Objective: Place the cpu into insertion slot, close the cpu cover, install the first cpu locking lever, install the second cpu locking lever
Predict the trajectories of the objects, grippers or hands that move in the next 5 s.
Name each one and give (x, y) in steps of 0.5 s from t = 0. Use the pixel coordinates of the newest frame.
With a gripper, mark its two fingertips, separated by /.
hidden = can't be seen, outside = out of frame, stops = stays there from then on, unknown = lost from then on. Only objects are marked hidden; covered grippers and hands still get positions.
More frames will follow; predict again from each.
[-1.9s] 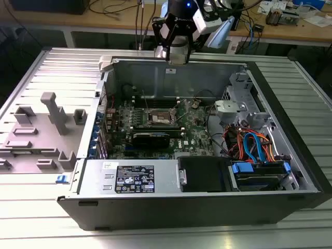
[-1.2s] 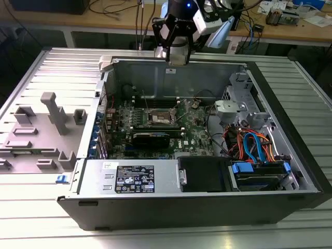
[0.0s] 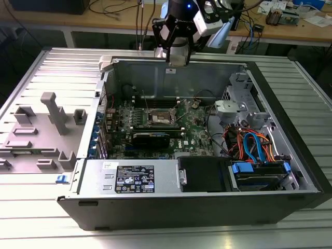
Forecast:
silver CPU chip: (177, 61) (178, 61) (178, 62) (178, 62) (178, 63) (178, 63) (178, 64) (178, 66) stops
gripper: (185, 61)/(169, 60) (186, 62)/(169, 61) (186, 62)/(169, 61) (186, 62)/(169, 61) (186, 64)/(169, 62) (186, 65)/(169, 62) (187, 66)/(170, 63) (187, 68)/(170, 64) stops

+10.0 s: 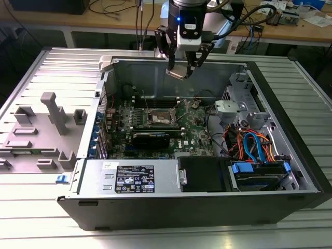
gripper: (187, 75)/(172, 69) (187, 75)/(172, 69) (187, 75)/(172, 69) (187, 76)/(172, 69) (187, 77)/(173, 70) (185, 78)/(171, 71) (185, 78)/(171, 71) (184, 80)/(172, 73) stops

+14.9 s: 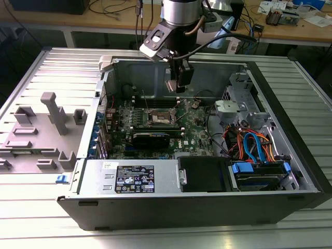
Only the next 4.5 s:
silver CPU chip: (176, 85) (174, 87) (172, 90) (171, 92) (170, 94) (169, 96) stops
gripper: (179, 91)/(174, 81) (178, 93)/(174, 82) (175, 95)/(171, 84) (174, 98)/(171, 87) (173, 100)/(171, 89) (171, 103)/(169, 92) stops

